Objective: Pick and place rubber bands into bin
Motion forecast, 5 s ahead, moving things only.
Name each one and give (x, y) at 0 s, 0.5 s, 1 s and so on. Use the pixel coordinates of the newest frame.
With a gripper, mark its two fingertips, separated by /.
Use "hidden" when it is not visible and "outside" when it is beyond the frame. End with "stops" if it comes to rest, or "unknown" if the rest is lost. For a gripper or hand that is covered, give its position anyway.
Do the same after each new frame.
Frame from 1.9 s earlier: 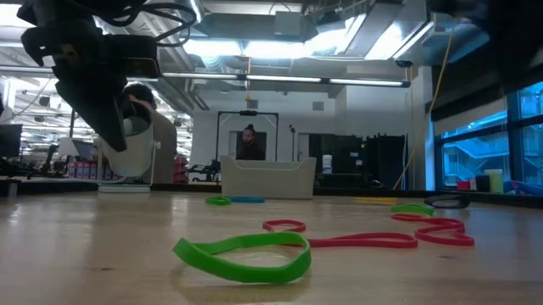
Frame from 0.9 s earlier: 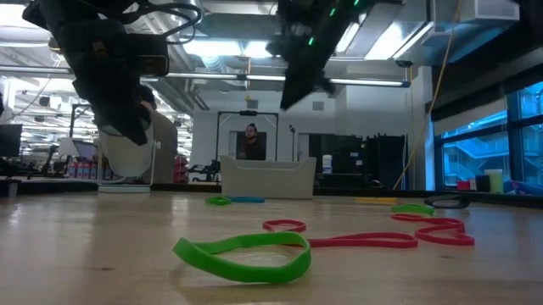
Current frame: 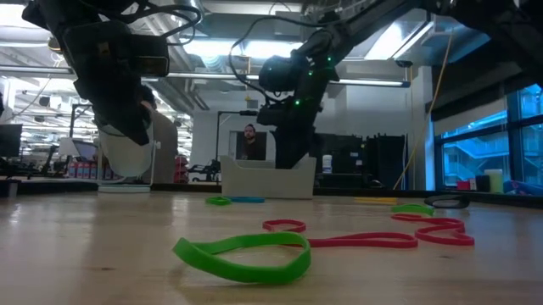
robot's right gripper: (278, 168)/(284, 170) (285, 138)/(292, 141) (315, 107)/(316, 107) (375, 100)/(375, 100) (421, 116)/(421, 116) (437, 124)/(439, 125) (425, 144)/(440, 144) (446, 212)/(470, 208) (451, 212)/(453, 212) (440, 203)/(443, 203) (434, 173)/(438, 170)

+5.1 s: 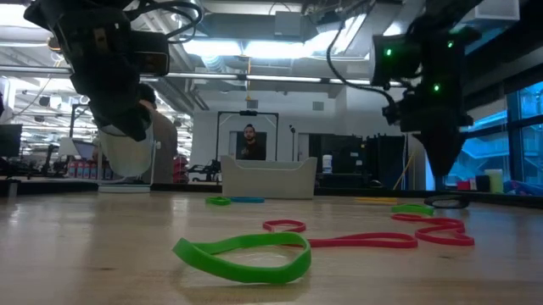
black rubber band: (447, 202) (447, 202) (408, 172) (345, 149) (275, 127) (274, 154) hidden hidden hidden hidden hidden
robot's left gripper: (142, 139)/(142, 139) (143, 139)/(143, 139) (143, 139)/(143, 139) (142, 139)/(142, 139) (143, 139)/(143, 139) (143, 139)/(143, 139) (142, 139)/(142, 139) (143, 139)/(143, 138) (151, 133)/(151, 133) (159, 123)/(159, 123) (176, 113)/(176, 113)
robot's right gripper: (437, 179)/(443, 176) (459, 214)/(463, 209) (421, 188)/(421, 188) (331, 106)/(331, 106) (277, 138)/(278, 138) (277, 169)/(280, 169) (281, 151)/(293, 153) (305, 119)/(309, 121) (386, 113)/(387, 113) (428, 140)/(429, 140) (427, 139)/(427, 139)

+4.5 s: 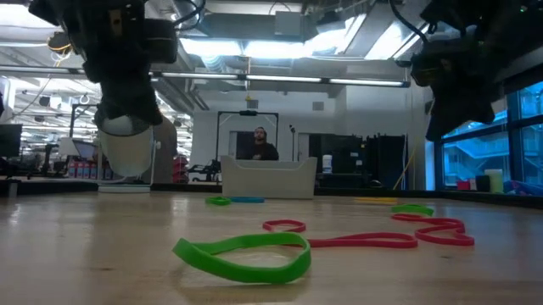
green rubber band: (218, 201) (218, 201) (218, 201) (217, 200) (215, 199) (225, 184) (246, 161) (262, 155) hidden hidden hidden
robot's left gripper: (159, 123)/(159, 123) (176, 113)/(176, 113) (204, 155)/(206, 153) (209, 181)/(220, 182) (199, 212)/(200, 212) (218, 147)/(219, 146) (256, 100)/(256, 100) (263, 153)/(263, 153) (260, 169)/(265, 169) (258, 132)/(265, 128) (248, 124)/(248, 124)
robot's right gripper: (428, 140)/(429, 140) (427, 139)/(427, 139) (426, 138)/(426, 139) (426, 138)/(426, 138) (426, 138)/(426, 138) (424, 137)/(424, 137) (408, 129)/(408, 129) (398, 128)/(399, 129) stops

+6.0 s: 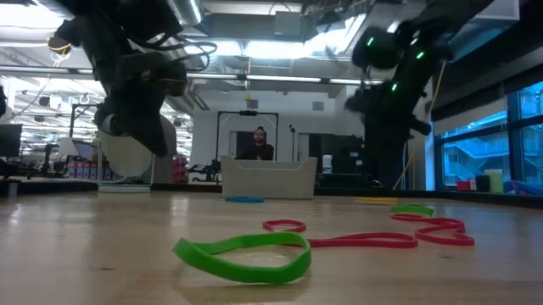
yellow rubber band: (376, 199) (379, 185) (382, 171) (376, 161) (336, 165) (295, 169) (281, 172) stops
robot's left gripper: (164, 156)/(164, 156) (159, 158)/(159, 158) (162, 159)/(162, 158) (163, 158)/(163, 158) (170, 154)/(170, 154) (170, 154)/(170, 154) (170, 154)/(170, 154) (172, 154)/(172, 153) (198, 132)/(201, 121) (230, 139)/(236, 132) (232, 188)/(242, 188)
robot's right gripper: (364, 159)/(374, 161) (380, 206)/(398, 204) (388, 201)/(389, 200) (381, 135)/(381, 135) (307, 102)/(307, 102) (276, 153)/(277, 154) (280, 164)/(289, 165) (298, 133)/(308, 135) (368, 112)/(377, 117) (420, 138)/(430, 146) (421, 137)/(429, 145)

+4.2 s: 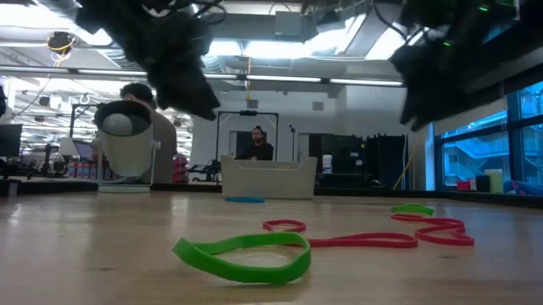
blue rubber band: (245, 200) (245, 200) (245, 200) (244, 199) (242, 154) (251, 127) hidden hidden hidden hidden hidden
robot's left gripper: (214, 119)/(218, 109) (234, 161)/(242, 157) (237, 192)/(246, 194) (235, 209)/(240, 212) (242, 169)/(242, 169) (259, 114)/(259, 114) (260, 160)/(260, 160) (253, 156)/(261, 154) (245, 127)/(246, 127) (205, 158)/(205, 158) (162, 162)/(162, 162)
robot's right gripper: (401, 124)/(411, 131) (423, 139)/(432, 147) (421, 137)/(429, 145) (422, 137)/(429, 145) (419, 135)/(426, 144) (400, 125)/(408, 136) (393, 132)/(401, 142) (391, 134)/(400, 144) (391, 135)/(399, 144) (394, 133)/(401, 143) (406, 165)/(406, 165)

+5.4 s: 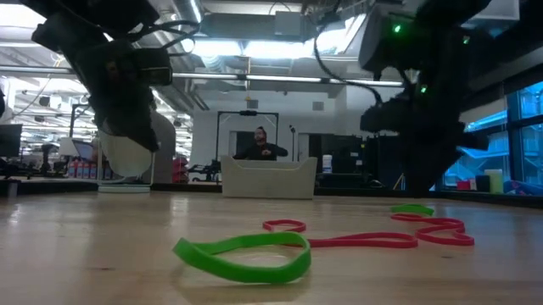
green rubber band: (412, 209) (412, 209) (367, 152) (306, 117) hidden hidden hidden hidden hidden hidden hidden
robot's left gripper: (156, 150)/(156, 150) (137, 165)/(136, 165) (135, 167)/(135, 167) (154, 130)/(154, 130) (161, 119)/(161, 119) (161, 120)/(161, 120) (160, 120)/(160, 120) (159, 119)/(159, 119) (159, 120)/(159, 119) (157, 119)/(157, 119) (169, 107)/(169, 107)
robot's right gripper: (410, 197)/(416, 198) (417, 215)/(418, 215) (359, 131)/(359, 131) (293, 119)/(293, 119) (291, 170)/(293, 170) (294, 166)/(302, 165) (294, 152)/(302, 152) (293, 129)/(299, 129) (297, 124)/(299, 124) (341, 116)/(342, 117) (416, 127)/(417, 128)

